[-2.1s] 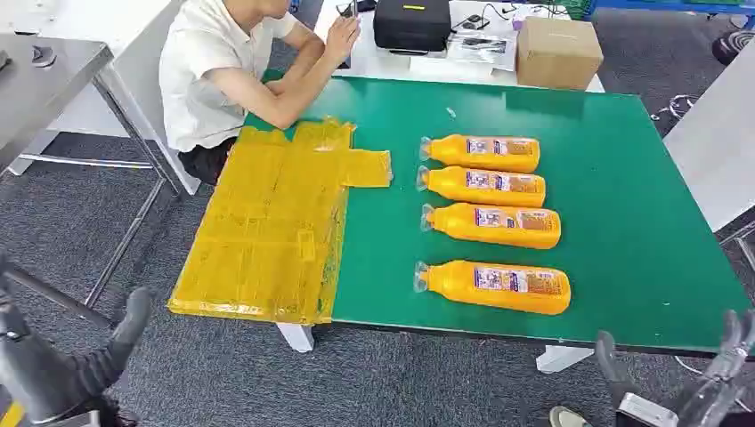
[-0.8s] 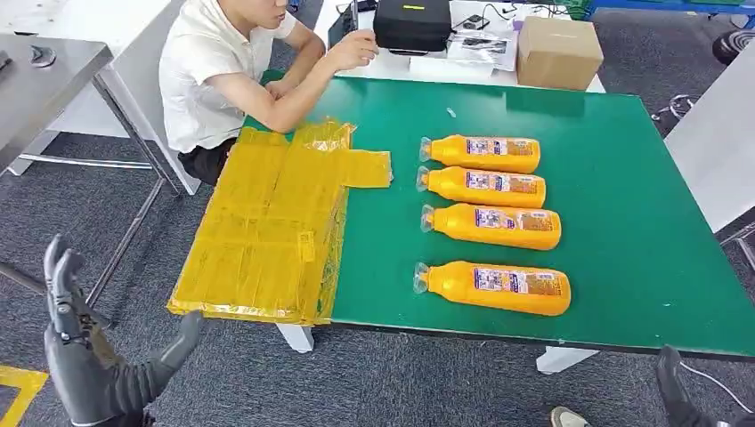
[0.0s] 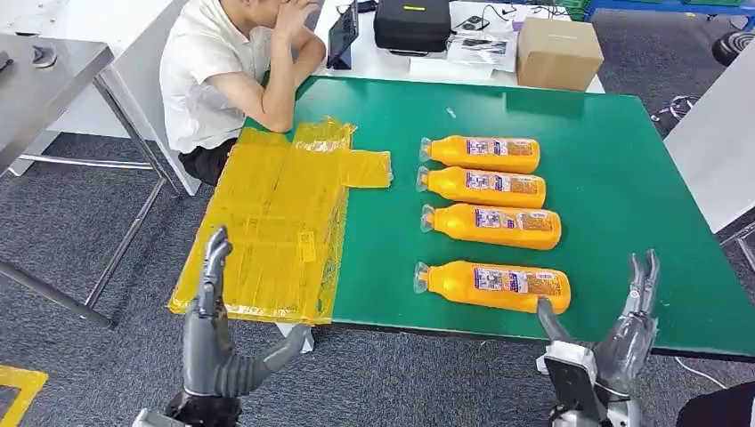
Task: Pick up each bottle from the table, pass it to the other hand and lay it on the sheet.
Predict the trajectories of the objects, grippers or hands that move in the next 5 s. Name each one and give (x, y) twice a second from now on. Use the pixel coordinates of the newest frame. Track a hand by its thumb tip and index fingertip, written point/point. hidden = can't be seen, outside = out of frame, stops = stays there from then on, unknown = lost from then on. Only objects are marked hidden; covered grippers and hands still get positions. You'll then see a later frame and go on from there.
orange detergent bottle: (495, 287) (495, 287) (494, 286) (491, 286) (490, 286) (492, 282) (499, 278) (514, 275) (513, 280) (494, 286) (479, 268)
left robot hand: (302, 328)/(225, 244) (349, 339)/(294, 251) (395, 361)/(364, 262) (408, 365)/(383, 263) (407, 364)/(381, 260) (407, 363)/(378, 259) (407, 363)/(376, 259) (405, 366)/(374, 261) (400, 362)/(366, 261) (375, 349)/(334, 267) (357, 348)/(330, 287)
right robot hand: (543, 301)/(636, 256) (530, 297)/(596, 248) (507, 321)/(536, 260) (499, 328)/(514, 265) (507, 323)/(513, 261) (510, 313)/(520, 258) (516, 302)/(535, 258) (533, 303)/(558, 265) (533, 310)/(557, 271) (513, 326)/(530, 283) (489, 313)/(513, 265)
human hand (seated person's right) on the left: (307, 4)/(317, 0) (298, 1)/(309, 0) (293, 1)/(301, 0) (273, 5)/(272, 1) (242, 15)/(221, 8) (242, 19)/(220, 15) (246, 23)/(223, 20) (251, 25)/(230, 22) (250, 23)/(228, 20) (245, 20)/(223, 17) (247, 15)/(225, 12)

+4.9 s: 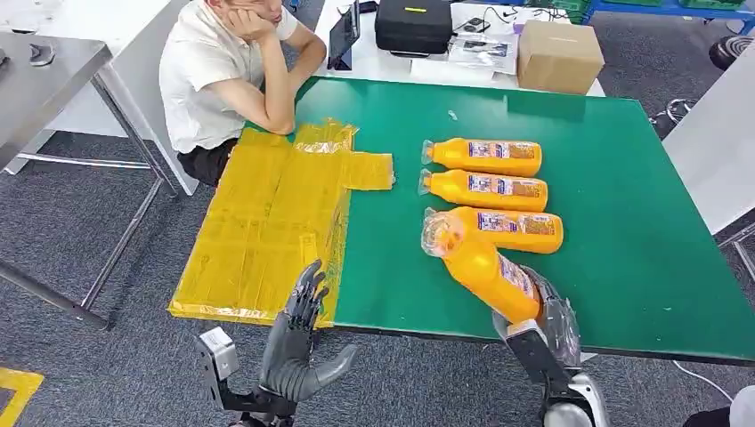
orange detergent bottle: (486, 270) (451, 258) (416, 258) (383, 266) (349, 273) (318, 263) (292, 249) (283, 244) (307, 269) (321, 270) (327, 270)
left robot hand: (354, 348)/(326, 287) (369, 348)/(347, 288) (376, 337)/(356, 280) (376, 320)/(356, 265) (377, 302)/(357, 251) (357, 283)/(327, 235) (328, 268)/(290, 220) (296, 274)/(275, 212) (317, 292)/(316, 241) (333, 293)/(339, 244) (346, 292)/(353, 241)
right robot hand: (497, 316)/(520, 268) (458, 302)/(485, 253) (426, 302)/(451, 251) (399, 312)/(419, 256) (372, 322)/(386, 262) (375, 320)/(406, 254) (415, 309)/(474, 242) (532, 282)/(632, 230) (494, 272)/(587, 227) (466, 266)/(554, 223) (460, 265)/(545, 222)
right bystander's hand: outside outside outside outside outside outside outside (744, 165)/(728, 177) (726, 157)/(705, 177) (714, 159)/(696, 179) (738, 155)/(719, 175)

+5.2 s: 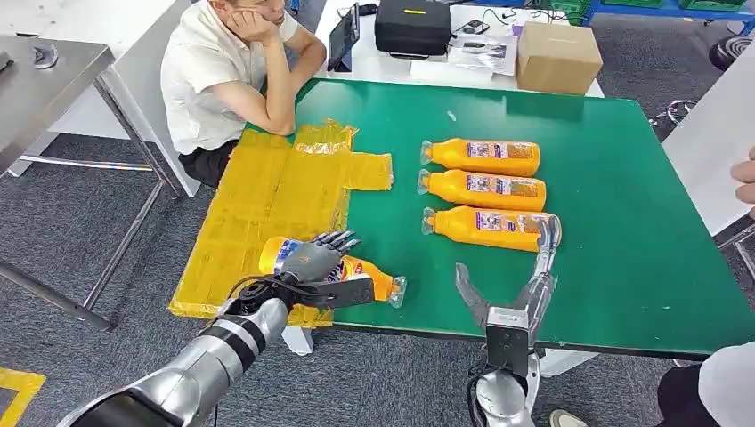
orange detergent bottle: (329, 270) (336, 272) (336, 271) (336, 271) (336, 271) (330, 263) (304, 218) (311, 150) (317, 118) stops
orange detergent bottle: (497, 229) (497, 229) (497, 229) (499, 237) (511, 270) stops
left robot hand: (352, 291)/(359, 241) (363, 295)/(374, 247) (384, 300)/(399, 244) (403, 302)/(413, 240) (406, 298)/(370, 220) (392, 339)/(357, 245) (408, 361)/(386, 265) (425, 372)/(412, 272) (438, 380)/(430, 276) (444, 385)/(438, 280) (448, 389)/(444, 284)
right robot hand: (460, 265)/(544, 222) (461, 267)/(544, 222) (460, 270)/(541, 223) (464, 277)/(543, 226) (505, 281)/(600, 237) (518, 301)/(582, 251) (521, 311)/(554, 256) (521, 306)/(547, 251) (523, 299)/(551, 246) (524, 294)/(552, 244) (525, 288)/(551, 244)
human hand (seated person's right) on the left: (248, 18)/(226, 14) (247, 17)/(225, 13) (280, 48)/(264, 49) (429, 195)/(431, 221) (439, 242)/(435, 267) (386, 223)/(393, 243) (326, 207)/(328, 224) (339, 138)/(342, 154) (355, 130)/(360, 143) (360, 147)/(366, 157) (361, 149)/(367, 158)
human hand (seated person's left) on the right: (272, 87)/(264, 91) (272, 87)/(264, 91) (272, 87)/(264, 93) (270, 88)/(267, 101) (274, 88)/(272, 103) (271, 89)/(267, 104) (268, 90)/(265, 106) (266, 85)/(262, 103) (264, 85)/(260, 102) (265, 88)/(262, 104) (267, 91)/(264, 107)

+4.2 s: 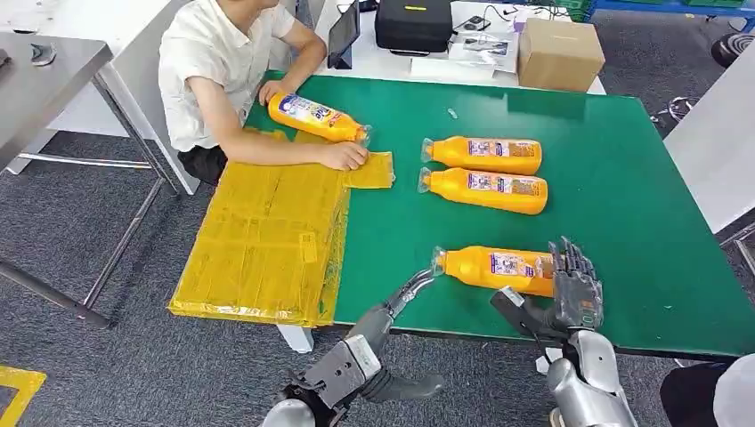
orange detergent bottle: (510, 270) (510, 267) (511, 264) (511, 261) (503, 266) (502, 259) (500, 248) (442, 244) (380, 259) (364, 259) (359, 255)
left robot hand: (441, 382)/(434, 277) (445, 387)/(441, 282) (449, 391)/(447, 286) (451, 392)/(450, 287) (438, 379)/(426, 274) (415, 367)/(391, 269) (398, 358)/(369, 283) (389, 334)/(360, 275) (392, 301)/(360, 234) (386, 285)/(354, 224) (377, 273)/(347, 222)
right robot hand: (523, 297)/(552, 244) (524, 291)/(552, 244) (526, 285)/(551, 244) (527, 283)/(552, 244) (524, 295)/(545, 253) (526, 302)/(545, 263) (508, 295)/(540, 255) (452, 288)/(480, 242) (398, 307)/(415, 252) (381, 308)/(400, 256) (372, 305)/(396, 259)
human hand (seated person's right) on the left: (360, 146)/(366, 157) (361, 148)/(367, 158) (362, 149)/(368, 159) (362, 150)/(368, 159) (358, 149)/(364, 159) (359, 147)/(365, 157) (360, 146)/(366, 157) (360, 145)/(366, 156) (360, 145)/(366, 156) (386, 152)/(390, 165) (419, 160)/(420, 177)

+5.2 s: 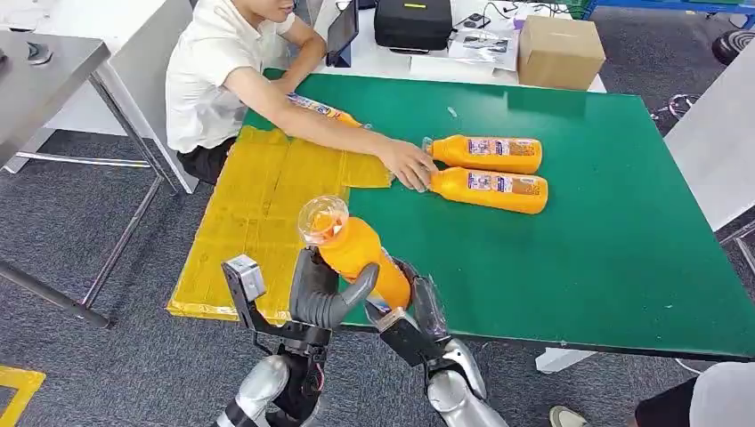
orange detergent bottle: (357, 254) (329, 252) (301, 251) (293, 246) (298, 238) (314, 258) (327, 273) stops
orange detergent bottle: (486, 190) (487, 192) (487, 194) (487, 196) (486, 198) (487, 199) (488, 201) (491, 209) (494, 261) stops
left robot hand: (374, 268)/(344, 222) (342, 259)/(312, 217) (311, 250)/(280, 213) (312, 254)/(290, 211) (334, 267)/(328, 211) (340, 290)/(350, 243) (347, 308)/(370, 267) (362, 304)/(379, 256) (367, 296)/(376, 244) (382, 300)/(394, 256) (400, 309)/(429, 244)
right robot hand: (369, 304)/(395, 261) (384, 310)/(410, 263) (400, 316)/(426, 265) (430, 314)/(454, 261) (470, 307)/(491, 254) (468, 301)/(486, 248) (466, 296)/(482, 243) (467, 296)/(483, 244) (470, 296)/(486, 247) (471, 295)/(487, 247) (473, 301)/(492, 254)
human hand (seated person's right) on the left: (432, 163)/(432, 182) (432, 168)/(432, 187) (433, 174)/(432, 192) (432, 177)/(431, 196) (432, 179)/(429, 197) (432, 179)/(430, 197) (433, 181)/(431, 199) (436, 189)/(433, 209) (435, 239)/(429, 261) (449, 132)/(454, 149) (460, 57)/(475, 47)
right bystander's hand: outside outside outside outside (753, 134)/(749, 144) (751, 126)/(738, 141) (748, 116)/(730, 135) (751, 103)/(734, 121) outside outside outside

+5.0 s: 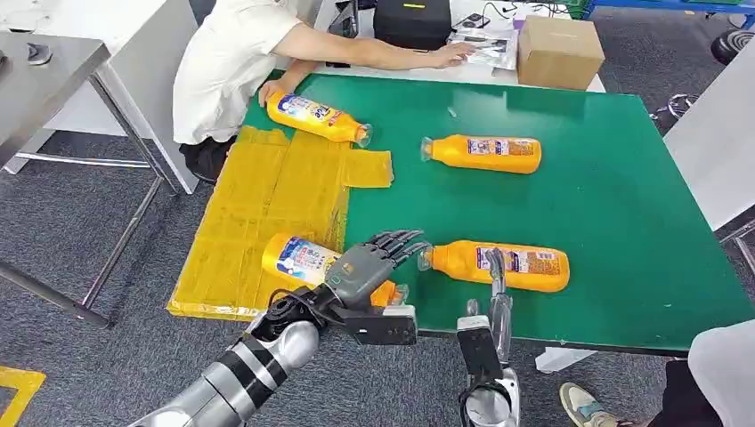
printed paper booklet: (483, 50) (411, 40) (340, 31) (357, 31) (375, 32) (370, 39) (366, 44) (357, 48) (345, 49) (331, 43) (342, 43)
left robot hand: (400, 309)/(429, 244) (402, 337)/(415, 261) (403, 366)/(400, 277) (409, 361)/(395, 265) (415, 356)/(390, 252) (436, 360)/(423, 252) (445, 366)/(429, 261) (453, 369)/(439, 262) (458, 372)/(448, 265) stops
right robot hand: (473, 301)/(492, 254) (451, 313)/(493, 258) (429, 326)/(493, 263) (467, 322)/(508, 262) (505, 318)/(524, 262) (532, 304)/(546, 247) (528, 298)/(540, 241) (526, 294)/(537, 235) (521, 288)/(534, 231) (520, 287)/(533, 235) (519, 287)/(531, 241)
human hand (seated person's right) on the left: (460, 57)/(475, 47) (415, 30)/(428, 25) (370, 4)/(381, 2) (358, 59)/(366, 63) (346, 114)/(352, 123) (344, 146)/(350, 155) (348, 146)/(354, 155) (314, 61)/(319, 71) (324, 61)/(326, 73) (324, 67)/(323, 75) (329, 71)/(326, 80)
left bystander's hand: outside outside outside outside (346, 35)/(339, 53) (339, 28)/(329, 34) (347, 26)/(336, 30) outside outside outside outside

